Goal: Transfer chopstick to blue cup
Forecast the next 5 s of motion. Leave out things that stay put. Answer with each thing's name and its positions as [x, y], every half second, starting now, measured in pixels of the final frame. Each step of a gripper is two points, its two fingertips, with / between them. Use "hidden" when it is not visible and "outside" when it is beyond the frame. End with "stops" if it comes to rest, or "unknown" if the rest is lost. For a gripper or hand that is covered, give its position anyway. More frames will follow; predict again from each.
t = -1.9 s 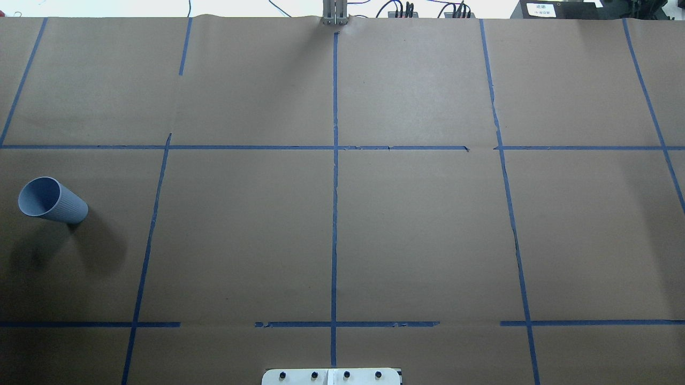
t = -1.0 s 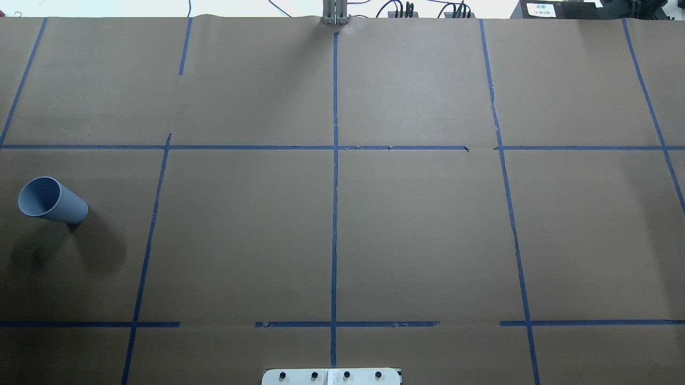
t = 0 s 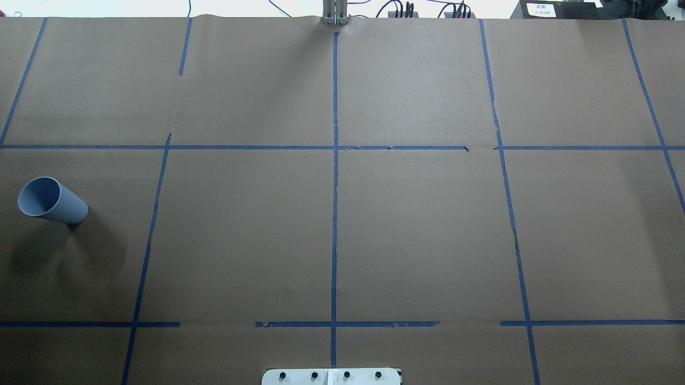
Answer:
blue cup: [52, 200] [52, 200] [52, 200] [57, 197] [75, 181] [164, 174] [259, 177] [291, 184] [324, 190] stops
robot's left gripper: outside outside/[28, 192] [4, 204]/[40, 204] [24, 204]/[38, 204] [44, 192]/[46, 192] [126, 156]/[128, 155] [267, 186]/[269, 185] [299, 188]/[301, 187] [307, 192]/[309, 191] [300, 194]/[318, 190] [267, 172]/[309, 163]

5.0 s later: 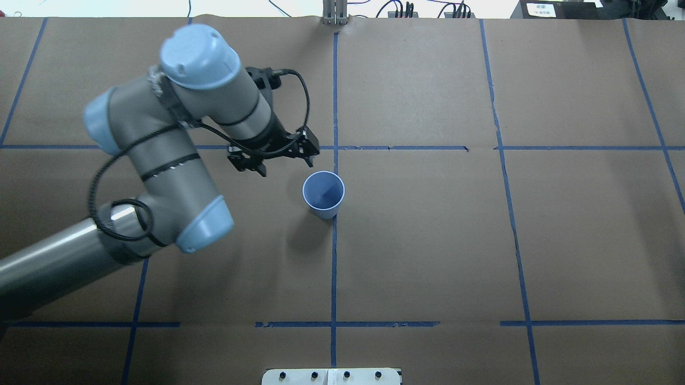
robot's left gripper: [267, 172]/[309, 163] [176, 149]/[222, 148] [94, 136]/[141, 141] [58, 129]/[105, 138] [54, 128]/[102, 137] [53, 129]/[101, 138] [53, 129]/[101, 138] [53, 129]/[101, 138] [50, 130]/[98, 139] stops

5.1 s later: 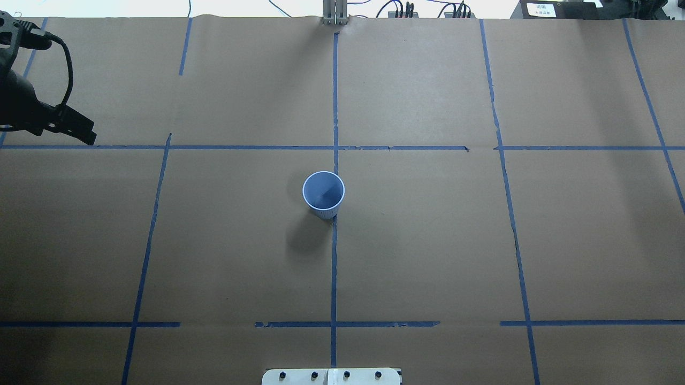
pink chopstick: hidden [669, 61] [551, 72] [418, 85] [359, 108] hidden hidden hidden [330, 169] stops
robot's left gripper: [43, 131]/[91, 139] [4, 110]/[53, 124] outside outside outside outside outside outside outside outside outside
robot's right gripper: outside outside outside [414, 16]/[419, 16] [340, 73]/[345, 74] [308, 81]/[313, 81] [315, 106]/[319, 106] [309, 115]/[336, 115] [383, 73]/[437, 74] [586, 70]/[636, 62] outside

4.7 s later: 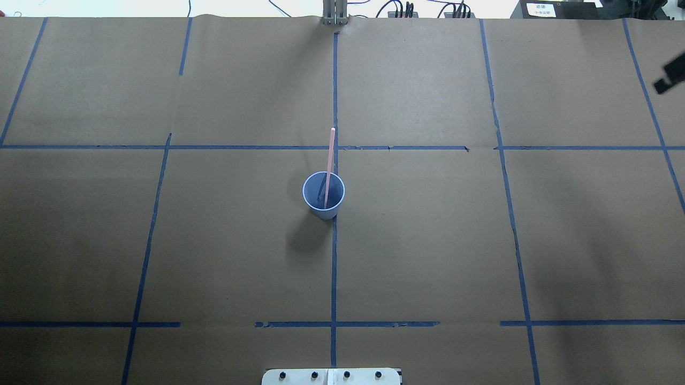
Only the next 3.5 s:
robot's right gripper: [658, 92]/outside outside outside outside outside outside outside outside

